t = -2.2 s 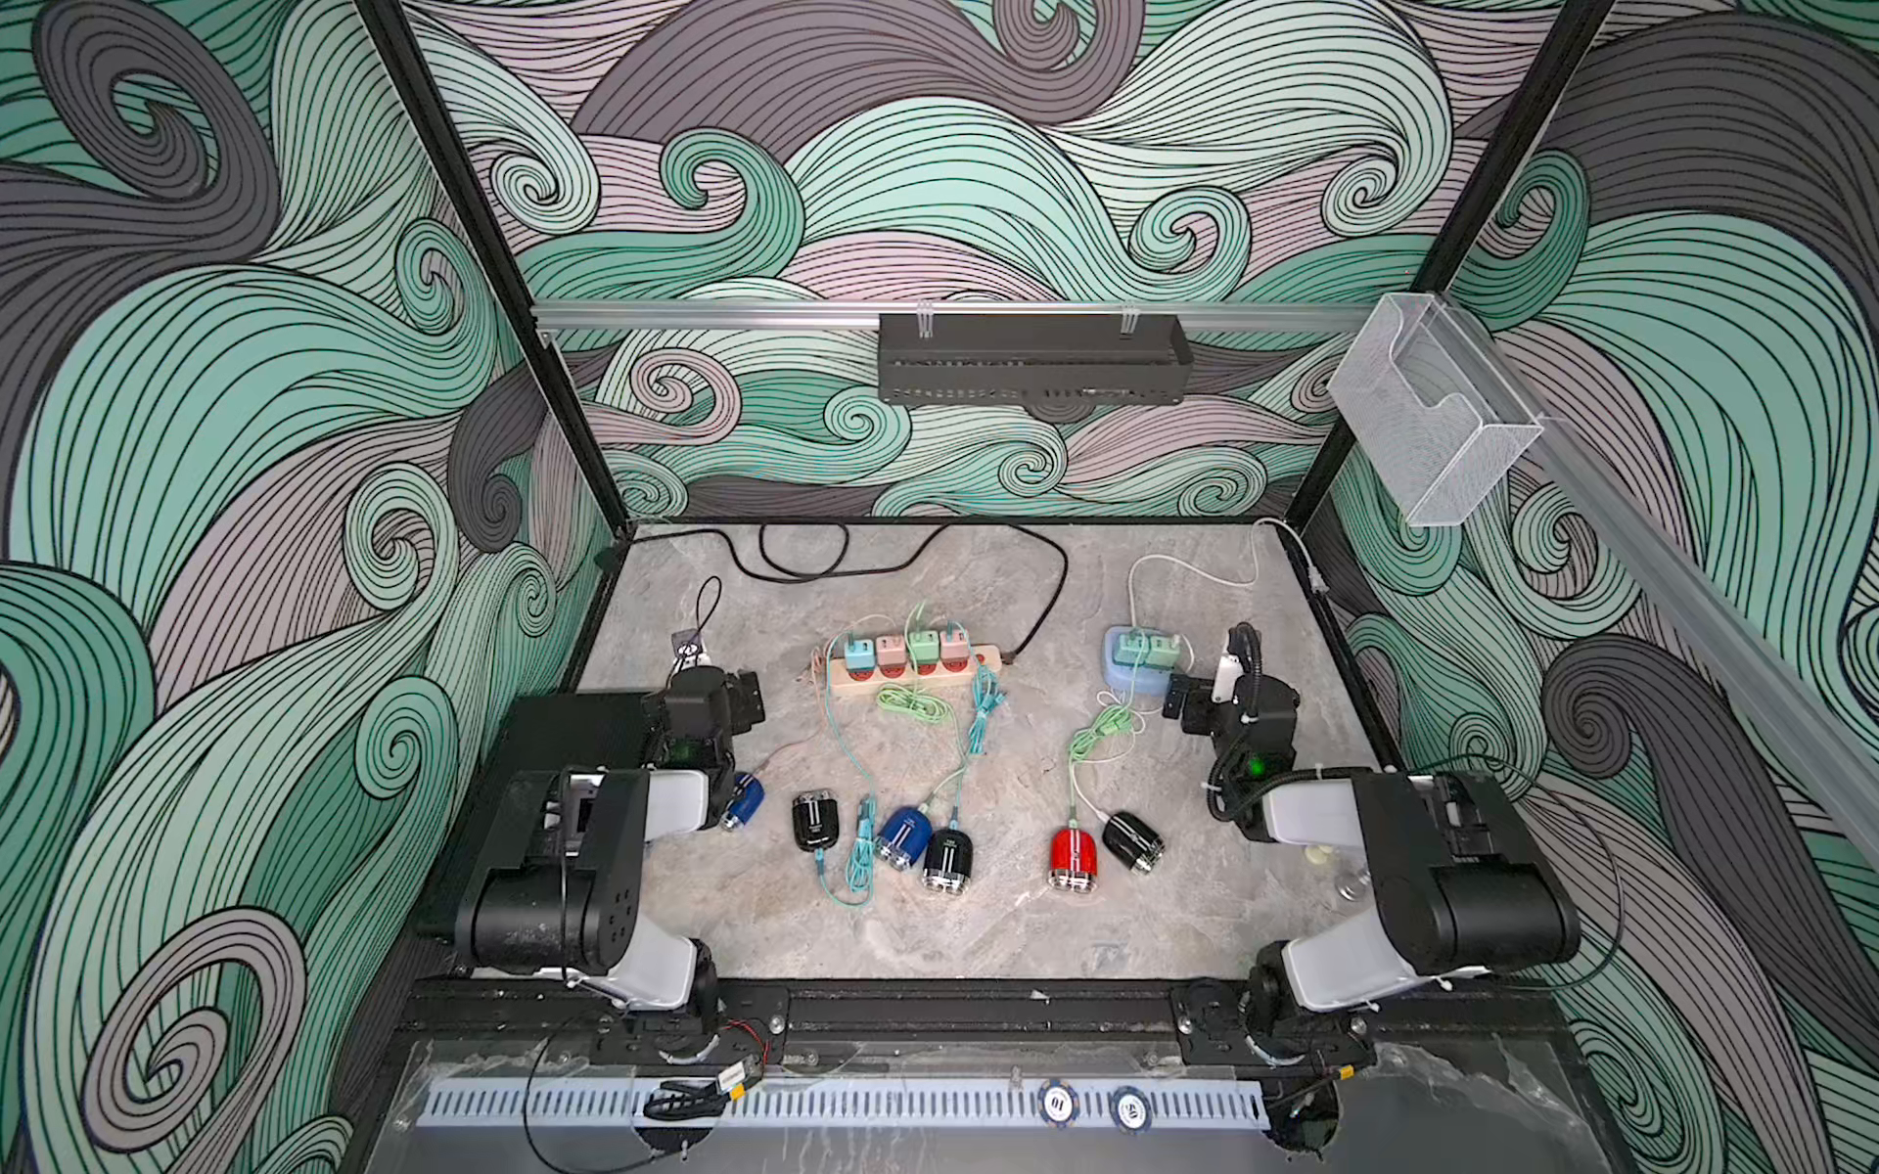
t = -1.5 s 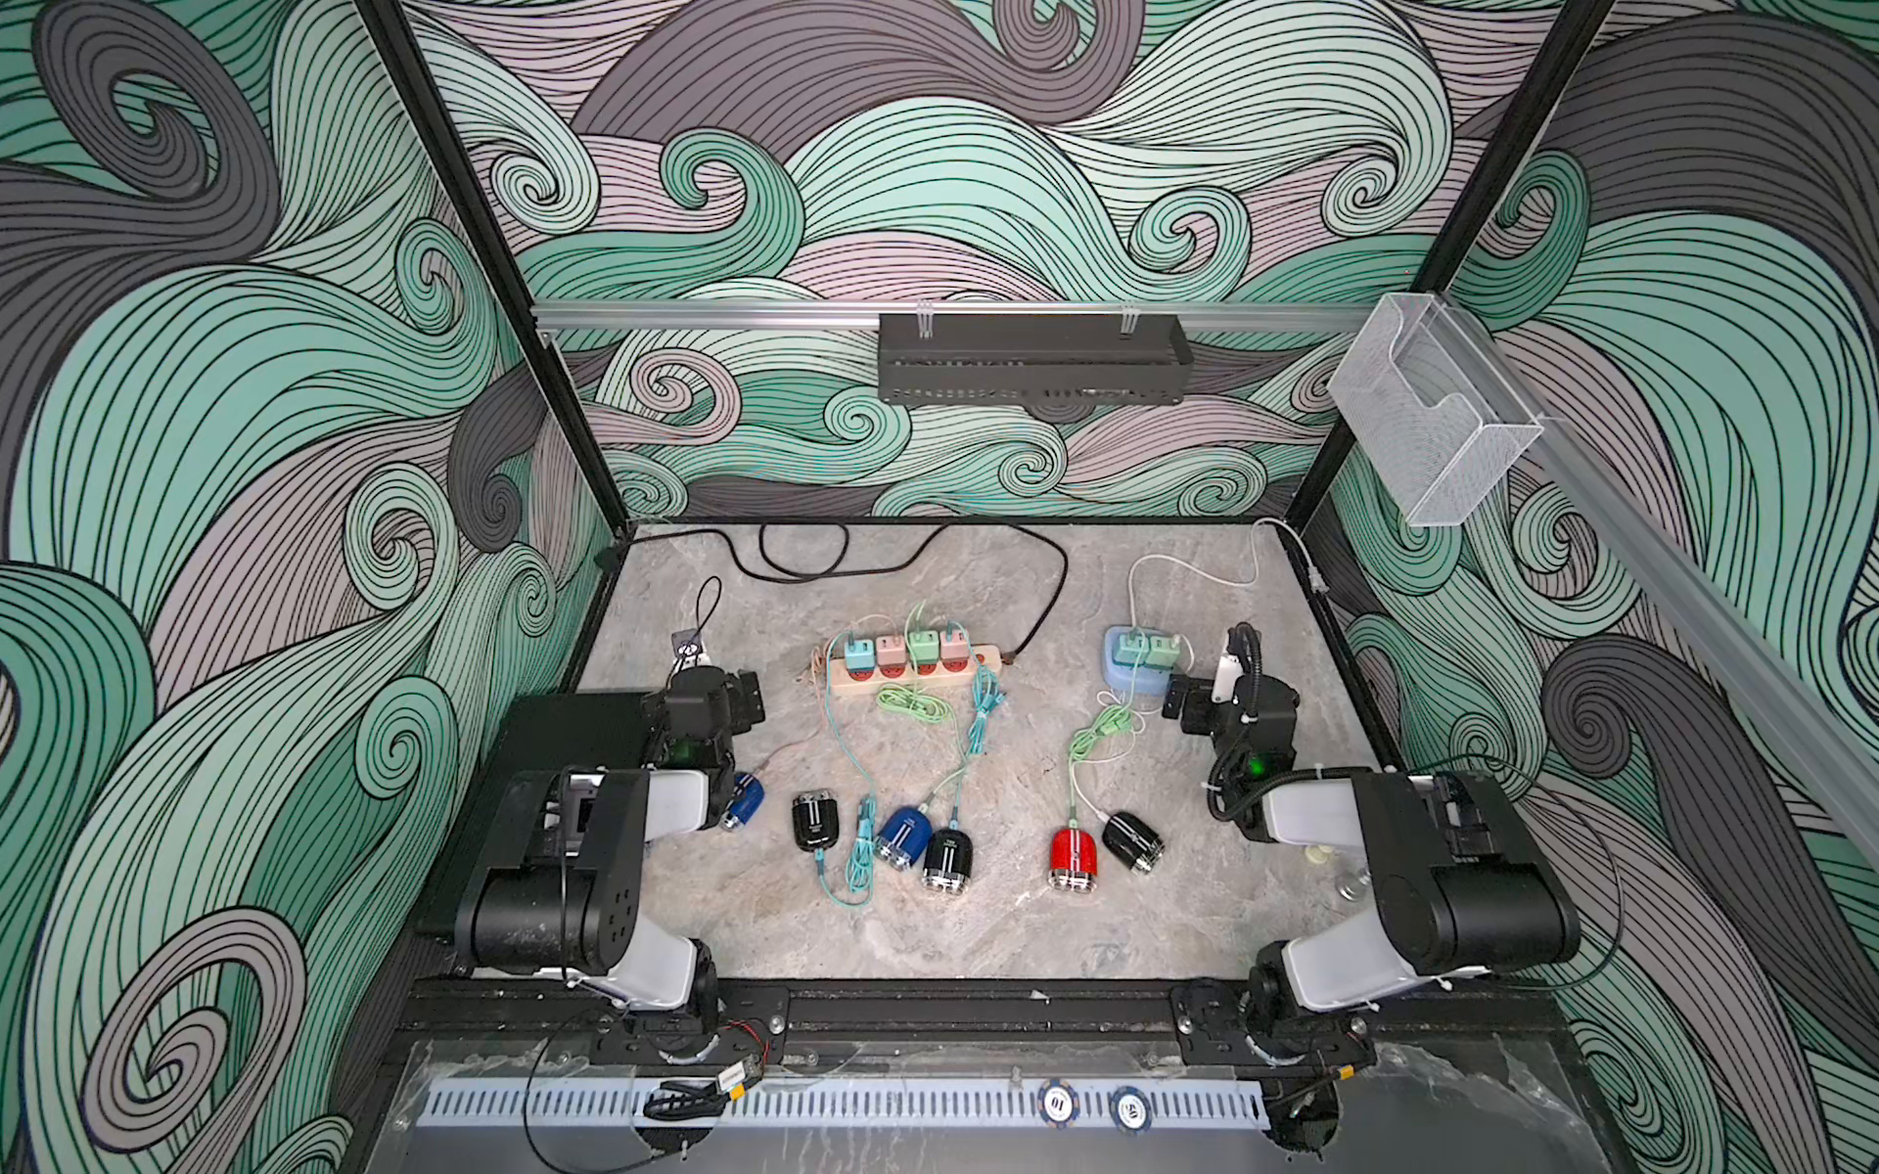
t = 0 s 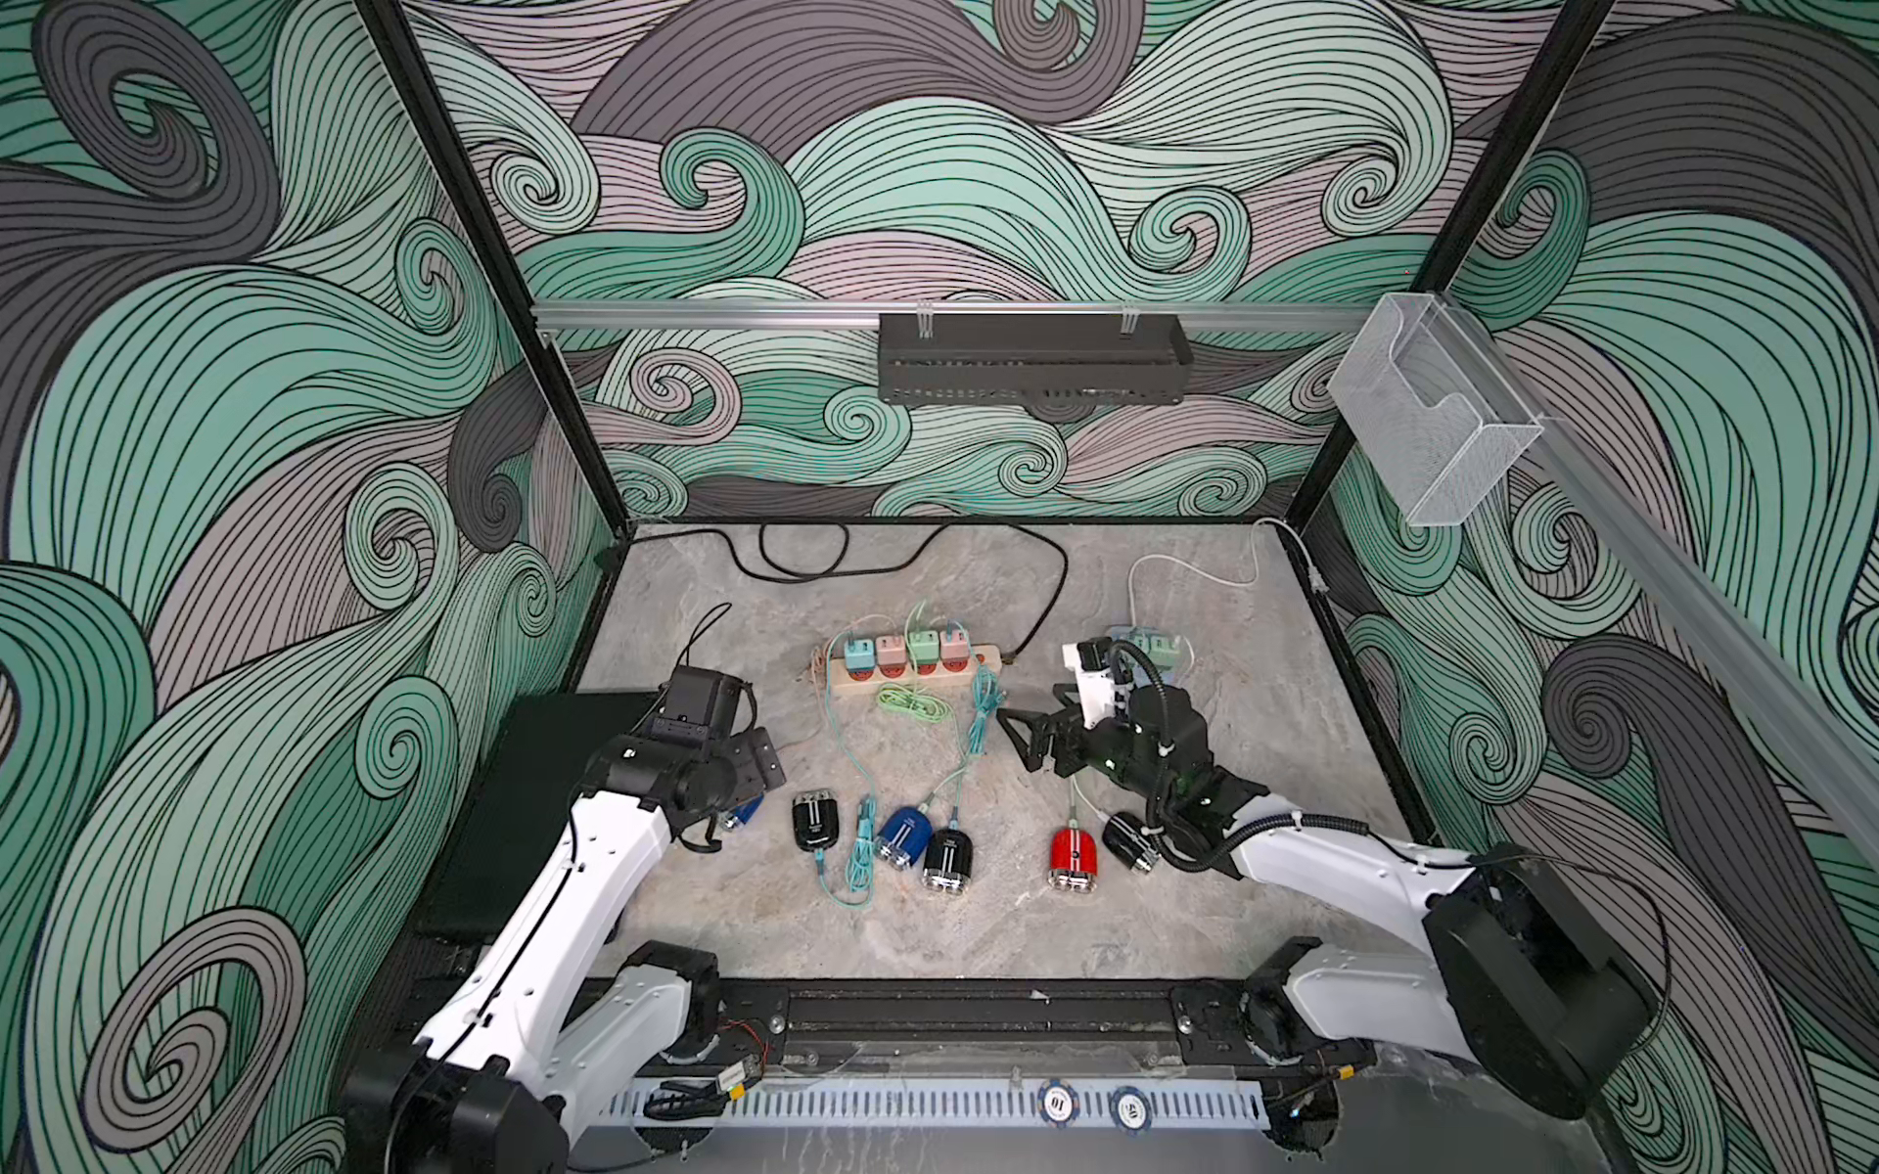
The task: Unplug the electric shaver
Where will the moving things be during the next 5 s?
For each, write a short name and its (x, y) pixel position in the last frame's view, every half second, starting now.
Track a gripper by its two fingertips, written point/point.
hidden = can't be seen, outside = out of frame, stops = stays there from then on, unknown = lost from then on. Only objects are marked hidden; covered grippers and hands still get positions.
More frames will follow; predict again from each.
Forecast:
blue electric shaver: (737, 801) (737, 801) (737, 801) (742, 802) (753, 804) (759, 804) (766, 804) (781, 809) hidden hidden hidden
robot's left gripper: (695, 799)/(767, 765) (709, 795)/(779, 774) (697, 799)/(772, 787) (717, 818)/(783, 804) (729, 818)/(783, 810) (739, 805)/(796, 800) (749, 805)/(804, 807) (764, 809)/(805, 808) (768, 811)/(809, 800) (795, 795)/(833, 785) (801, 806)/(837, 797)
robot's right gripper: (999, 713)/(1050, 690) (998, 713)/(1048, 689) (998, 712)/(1049, 689) (998, 713)/(1050, 691) (997, 717)/(1049, 694) (998, 717)/(1049, 695) (999, 715)/(1051, 694) (1001, 713)/(1050, 694) (981, 727)/(1017, 714) (931, 760)/(963, 750) (873, 785)/(900, 780)

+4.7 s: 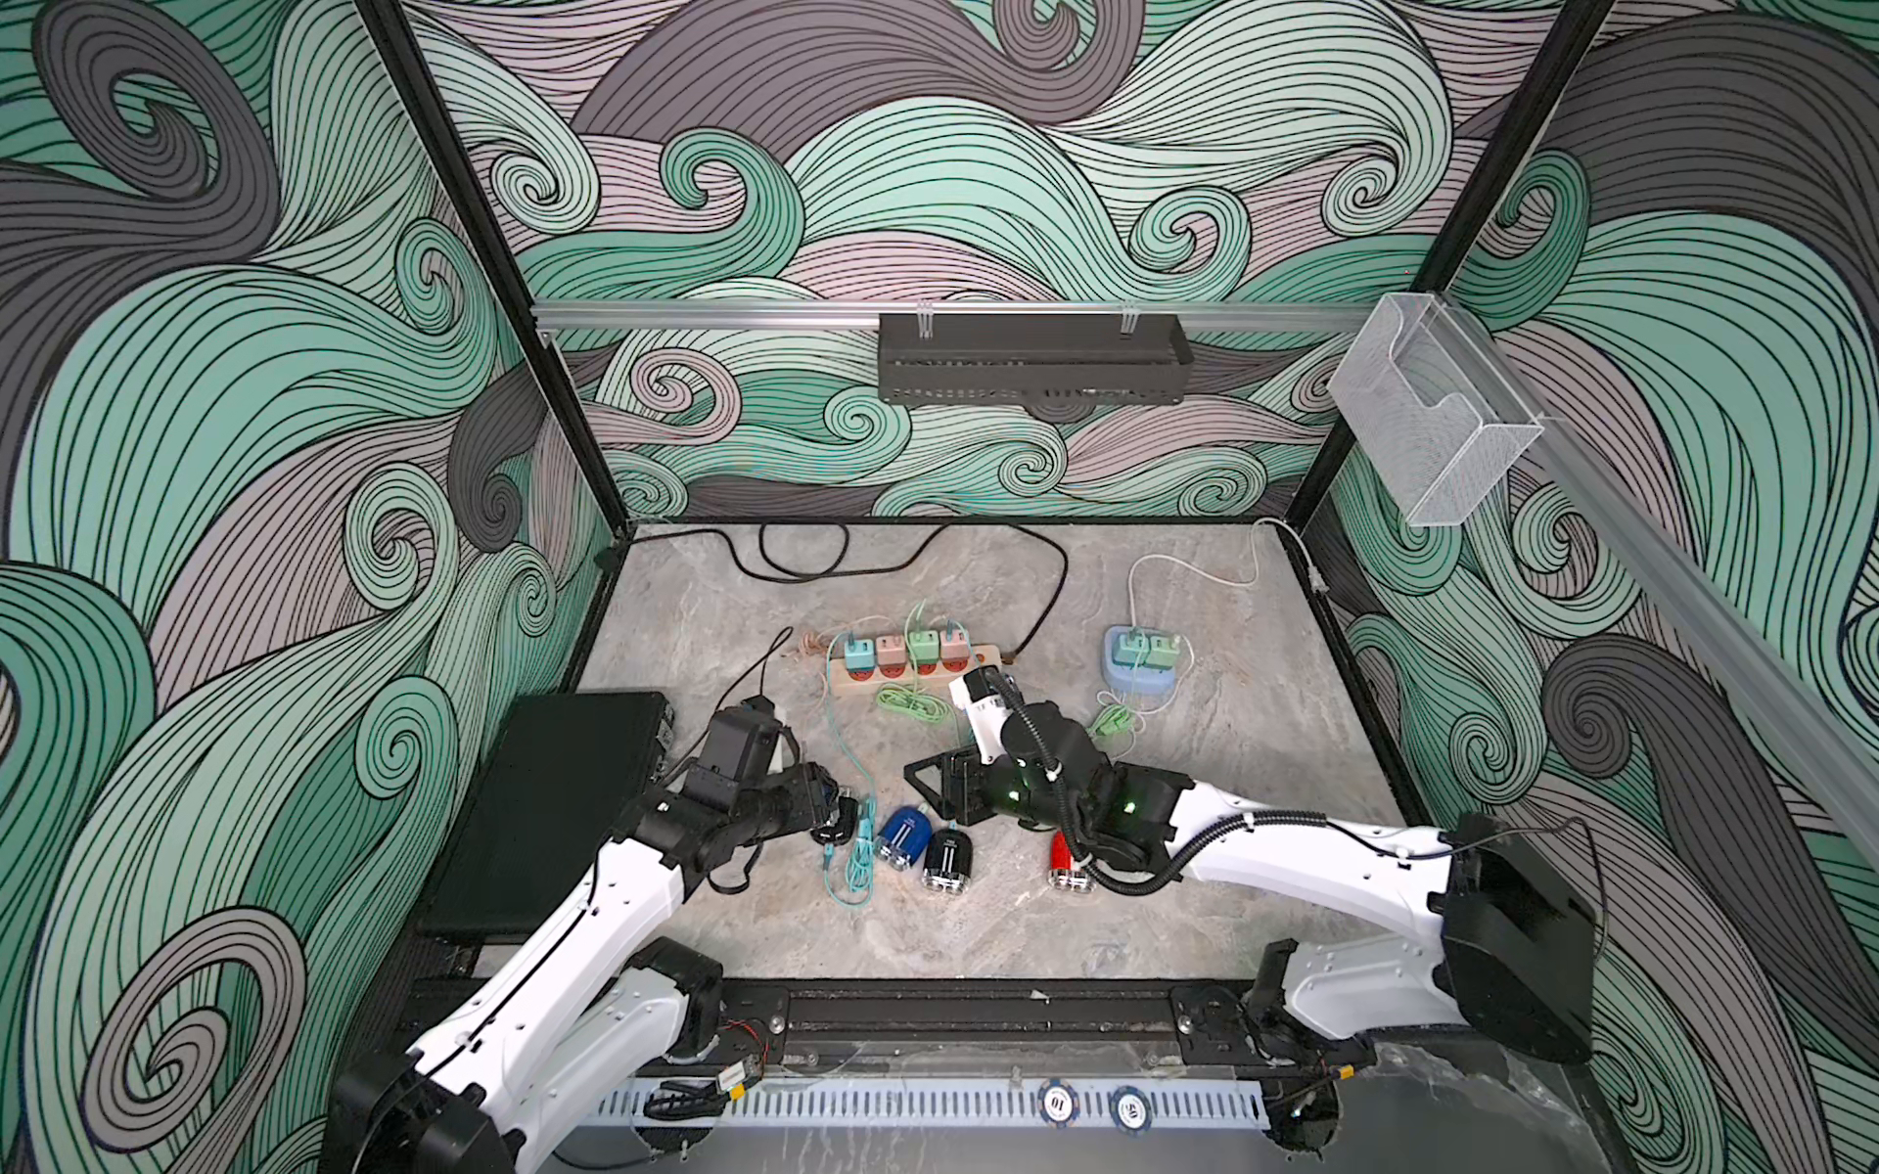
blue electric shaver: hidden hidden (819, 808) (820, 811) (825, 816) (828, 813) (834, 813) (838, 811) (844, 808) (853, 800) (859, 798)
robot's left gripper: (798, 801)/(835, 791) (801, 804)/(836, 797) (798, 801)/(833, 794) (801, 807)/(836, 802) (808, 809)/(842, 806) (814, 812)/(848, 810) (823, 813)/(857, 812) (820, 805)/(867, 804) (836, 806)/(870, 806) (843, 798)/(876, 800) (852, 797)/(885, 800)
robot's right gripper: (907, 772)/(935, 764) (848, 792)/(874, 787) (819, 786)/(841, 780) (809, 773)/(827, 771) (808, 771)/(824, 770) (809, 775)/(817, 774) (825, 773)/(827, 773) (828, 767)/(830, 767) (829, 770)/(831, 769) (844, 757)/(845, 757) (854, 754)/(856, 754)

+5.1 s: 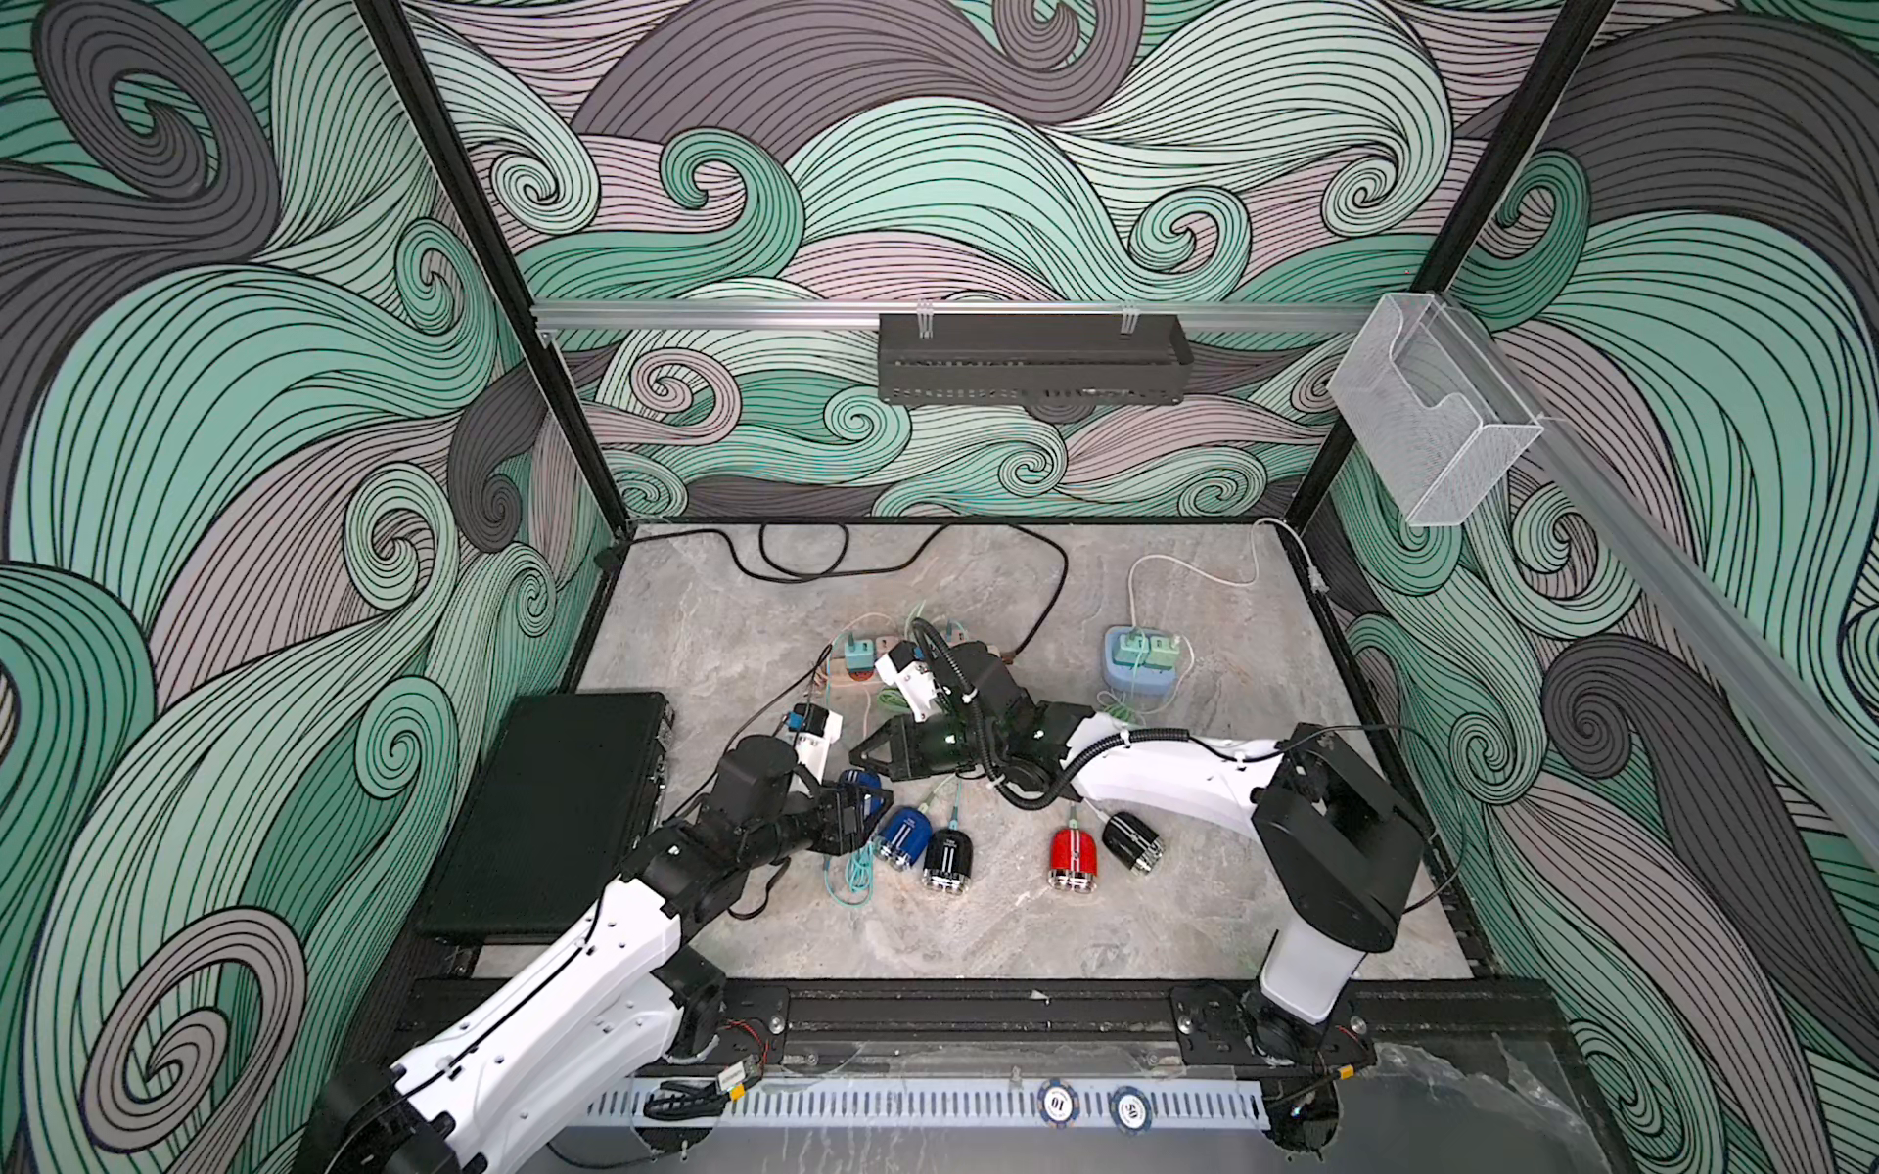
blue electric shaver: (860, 798) (865, 798) (869, 798) (872, 795) (846, 842) hidden hidden hidden hidden (766, 886) (766, 886)
pink charging cable: (825, 675) (828, 677) (831, 678) (831, 678) (840, 681) (840, 681) (843, 691) (840, 702) (846, 705) (881, 710) (860, 709)
robot's left gripper: (851, 798)/(885, 801) (857, 798)/(893, 803) (861, 797)/(896, 803) (864, 794)/(899, 800) (834, 845)/(872, 850) (810, 860)/(850, 861) (739, 897)/(783, 880) (730, 899)/(775, 881) (739, 901)/(783, 882) stops
robot's right gripper: (855, 754)/(857, 754) (863, 754)/(865, 754) (868, 753)/(870, 753) (873, 749)/(875, 749) (902, 693)/(904, 693) (904, 692)/(906, 692) (883, 747)/(884, 746) (863, 772)/(865, 771) (860, 672)/(861, 671) (856, 662)/(858, 661) (859, 686)/(861, 686)

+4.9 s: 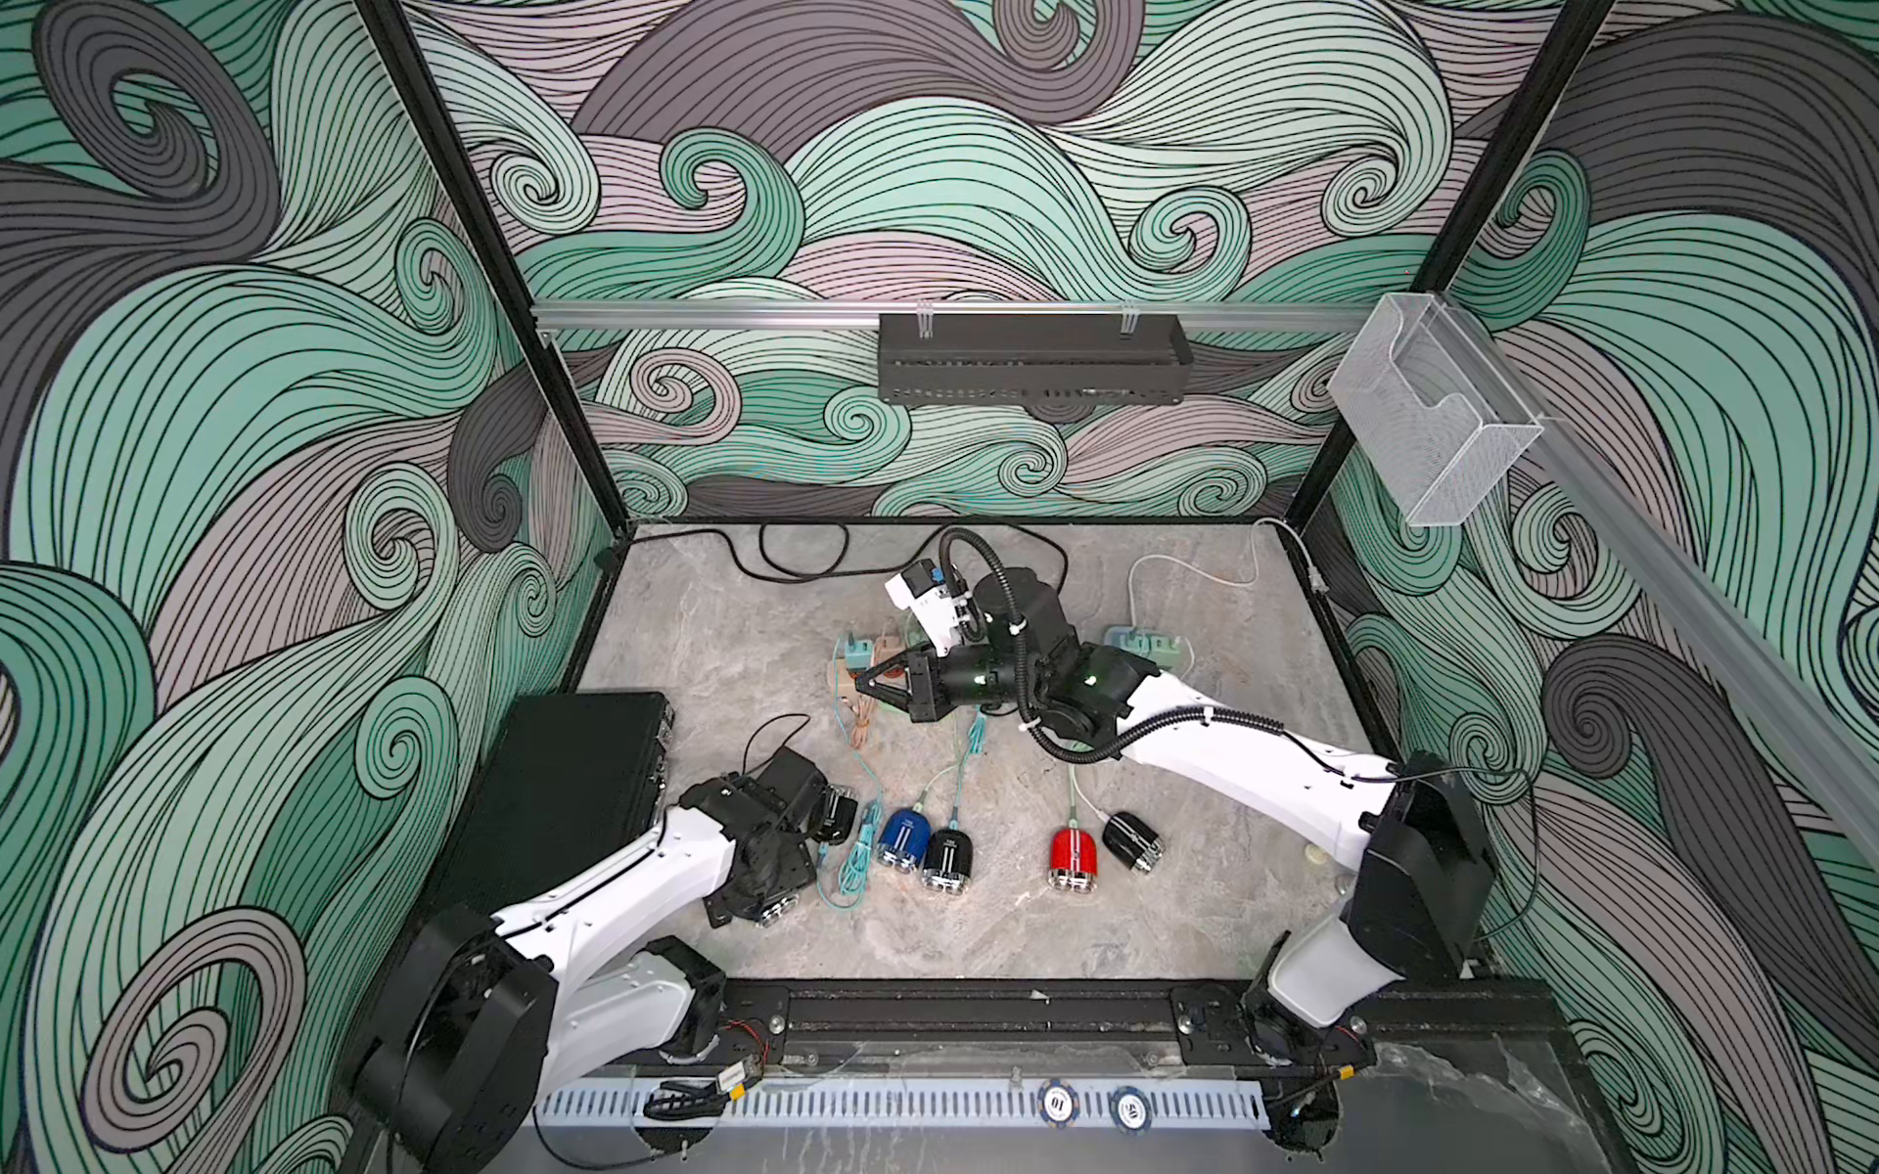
robot's left gripper: (732, 904)/(792, 877) (719, 832)/(779, 801) (699, 725)/(759, 700) (772, 628)/(822, 630) (829, 603)/(861, 624) (880, 616)/(900, 646) (887, 637)/(899, 661) stops
robot's right gripper: (859, 683)/(861, 682) (839, 696)/(840, 695) (824, 734)/(828, 732) (886, 765)/(899, 761) (945, 771)/(967, 763) (989, 765)/(1013, 757) (1005, 770)/(1029, 763) (1009, 764)/(1031, 760) (999, 691)/(1014, 694) (990, 648)/(998, 650) (981, 651)/(986, 652)

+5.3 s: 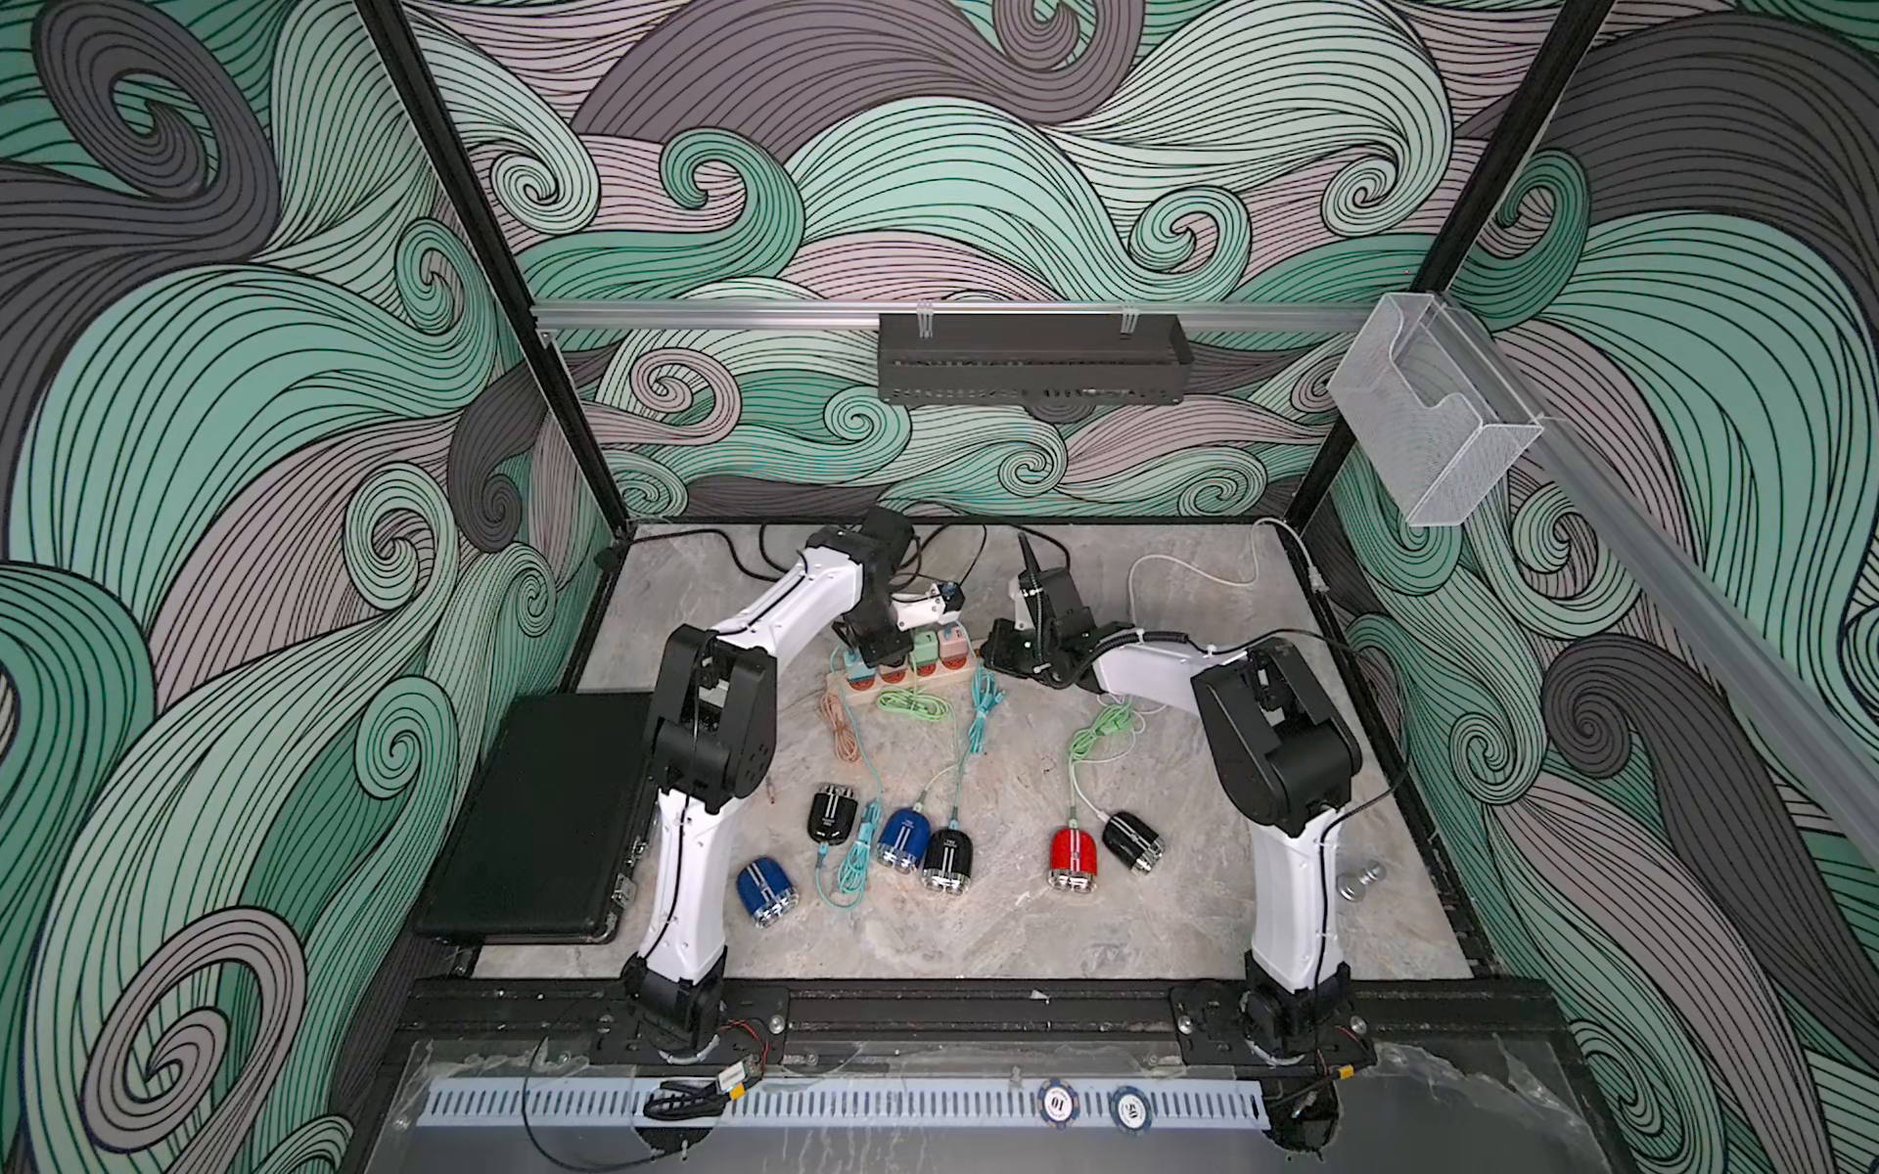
pink charging cable: (840, 725) (837, 728) (837, 731) (837, 731) (839, 733) (845, 730) (857, 731) (869, 741) (876, 747) stops
robot's right gripper: (982, 652)/(986, 653) (983, 652)/(986, 653) (987, 652)/(989, 653) (986, 653)/(989, 653) (981, 653)/(986, 654) (985, 674)/(991, 675) (989, 684)/(999, 687) (959, 663)/(975, 673) (928, 668)/(943, 681) (934, 650)/(947, 667) (930, 645)/(940, 663)

